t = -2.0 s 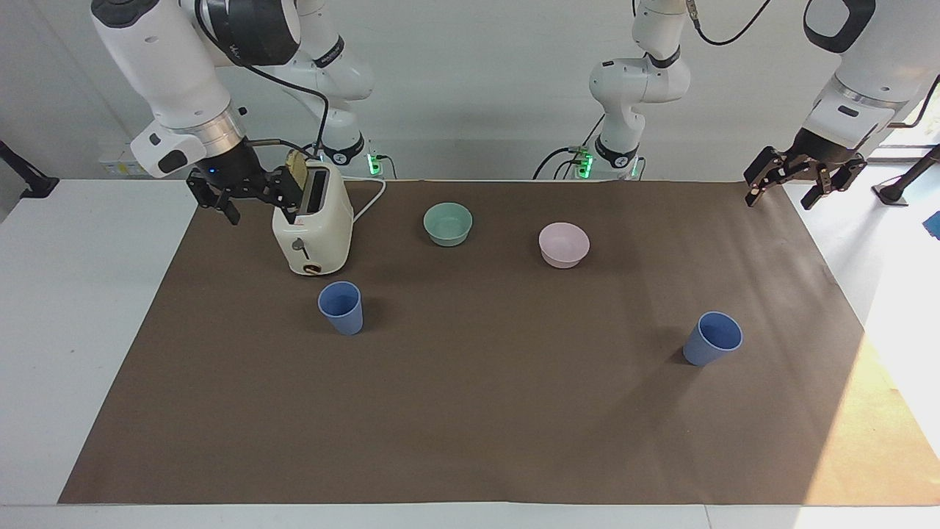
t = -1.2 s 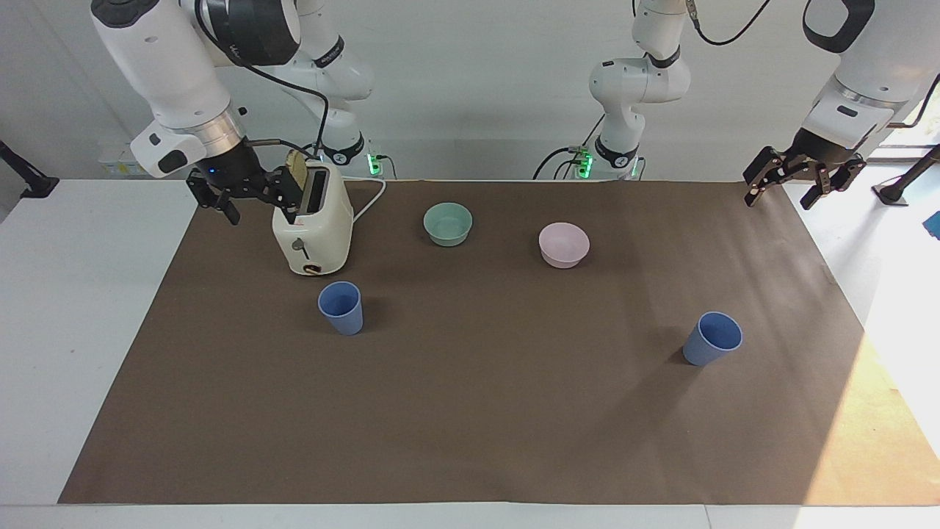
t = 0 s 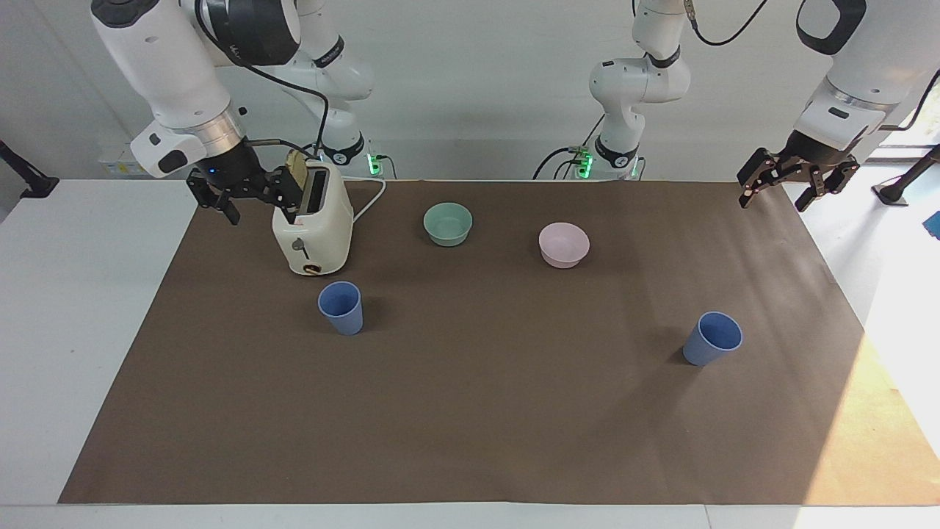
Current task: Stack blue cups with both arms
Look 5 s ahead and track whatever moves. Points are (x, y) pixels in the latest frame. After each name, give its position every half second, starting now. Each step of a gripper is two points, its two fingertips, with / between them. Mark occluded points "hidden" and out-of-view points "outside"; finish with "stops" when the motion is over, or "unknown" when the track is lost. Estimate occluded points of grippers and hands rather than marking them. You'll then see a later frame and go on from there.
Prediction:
blue cup: (712, 338) (712, 338) (712, 338) (712, 338) (712, 338) (712, 338) (711, 336) (692, 332) (614, 322) (526, 303) (499, 295)
robot's left gripper: (746, 205)/(799, 207) (748, 217)/(800, 219) (742, 239)/(793, 240) (732, 268)/(781, 269) (721, 296)/(768, 297) (722, 325)/(765, 325) (724, 337)/(748, 337) (727, 333)/(729, 333) (635, 325)/(638, 325) (537, 303)/(539, 304) (508, 298)/(526, 301)

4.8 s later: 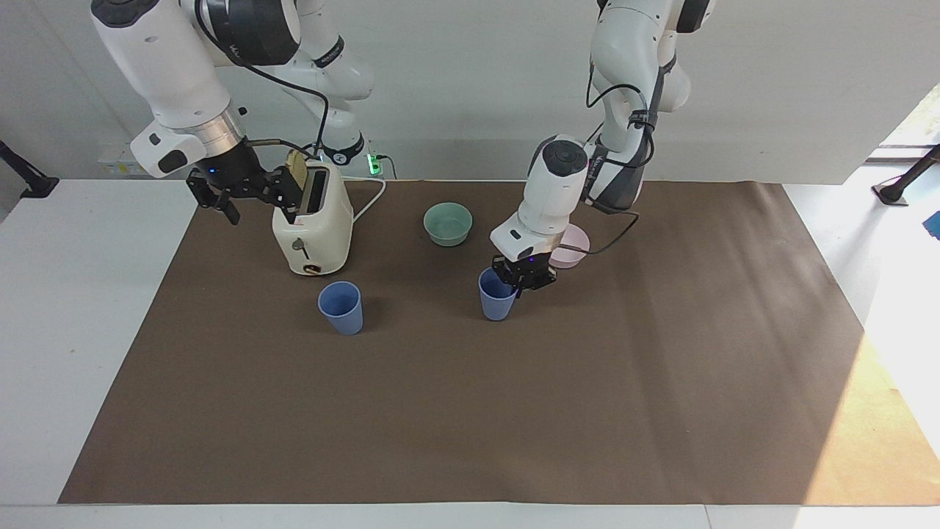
blue cup: (341, 307) (341, 307) (341, 307) (341, 307) (341, 307) (341, 307) (349, 302) (395, 284) (451, 268) (492, 262) (501, 271)
robot's left gripper: (513, 296)/(517, 297) (522, 302)/(558, 307) (611, 276)/(657, 282) (707, 249)/(756, 251) (771, 214)/(822, 215) (766, 215)/(817, 216) stops
robot's right gripper: (239, 221)/(291, 220) (239, 221)/(291, 220) (236, 230)/(289, 229) (271, 283)/(317, 282) (297, 306)/(339, 306) (315, 307)/(343, 307) (335, 307)/(337, 307) (363, 279)/(365, 279) (454, 256)/(456, 256) (482, 257)/(484, 257) (481, 268)/(482, 268)

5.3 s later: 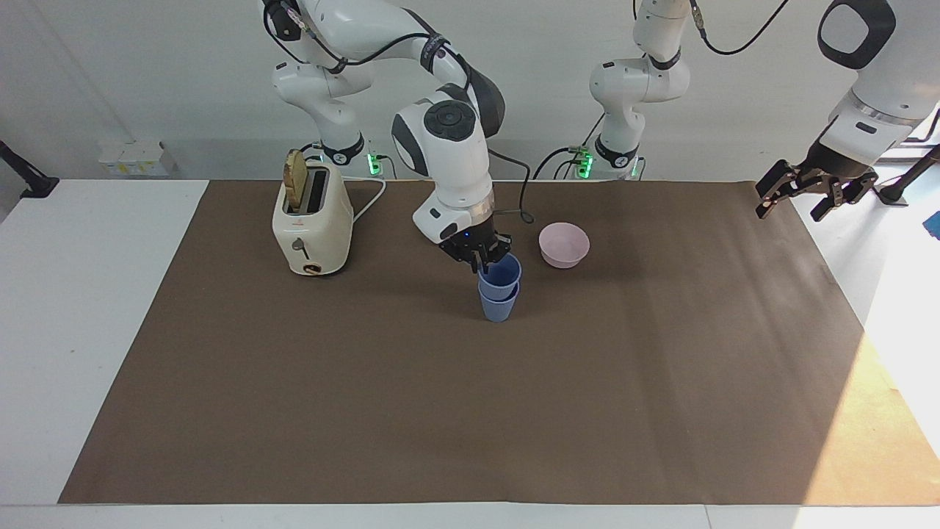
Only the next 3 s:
robot's right gripper: (478, 270)/(484, 270) (455, 268)/(495, 270) (340, 260)/(391, 256) (242, 234)/(298, 234) (216, 221)/(268, 223) (252, 211)/(303, 212) (245, 211)/(296, 213)

